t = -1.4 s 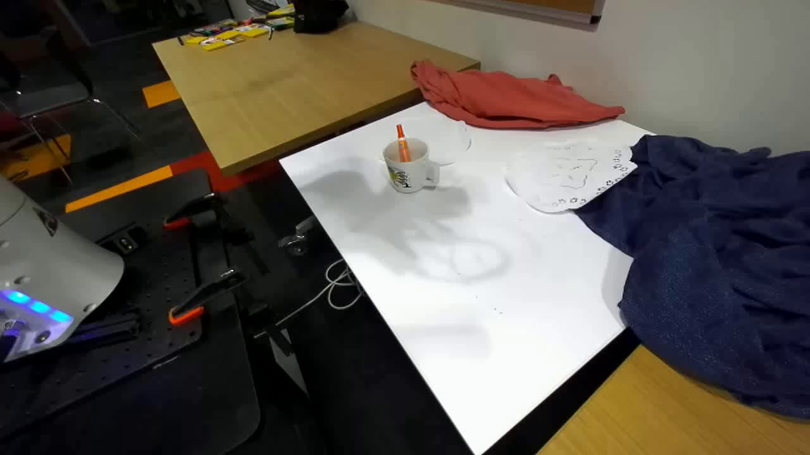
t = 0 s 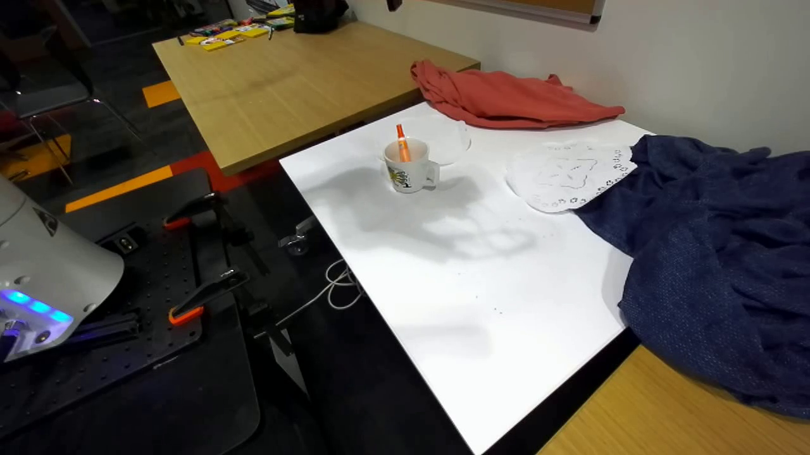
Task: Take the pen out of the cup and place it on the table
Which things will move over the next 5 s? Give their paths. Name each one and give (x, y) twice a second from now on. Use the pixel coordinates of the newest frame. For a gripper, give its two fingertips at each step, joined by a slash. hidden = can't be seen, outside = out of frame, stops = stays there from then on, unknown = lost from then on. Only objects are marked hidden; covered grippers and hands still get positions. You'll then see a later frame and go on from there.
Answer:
gripper: (396, 6)/(335, 11) (402, 28)/(344, 33) (394, 41)/(340, 44) (397, 24)/(343, 33) (410, 30)/(360, 47) (422, 77)/(376, 91) (433, 109)/(389, 121) (429, 129)/(386, 138) (416, 136)/(391, 141) (412, 142)/(391, 146) (412, 147)/(392, 150)

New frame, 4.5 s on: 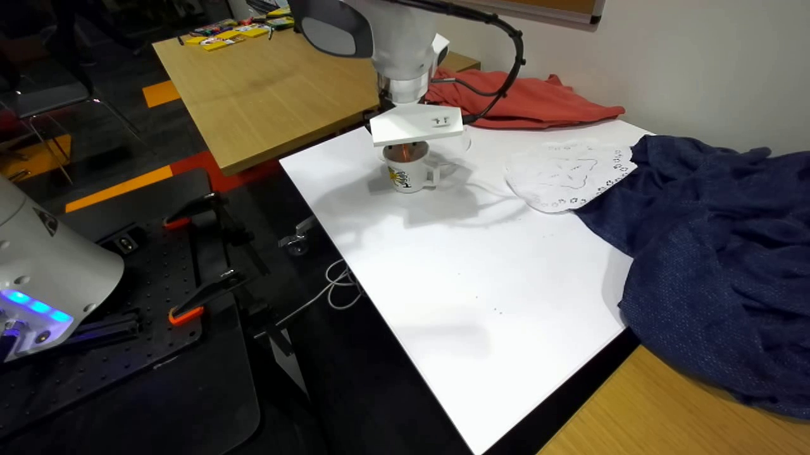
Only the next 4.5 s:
orange pen: (404, 150) (405, 151) (406, 152) (408, 144) (410, 119) (426, 91) (457, 125) (465, 188) (455, 205) (445, 220)
gripper: (412, 143)/(390, 146) (412, 147)/(393, 150) (414, 147)/(399, 150) (412, 142)/(404, 143) (408, 104)/(399, 106) (429, 66)/(419, 69) (463, 106)/(453, 107) (475, 173)/(465, 171) (470, 190)/(454, 186) (489, 177)/(448, 168)

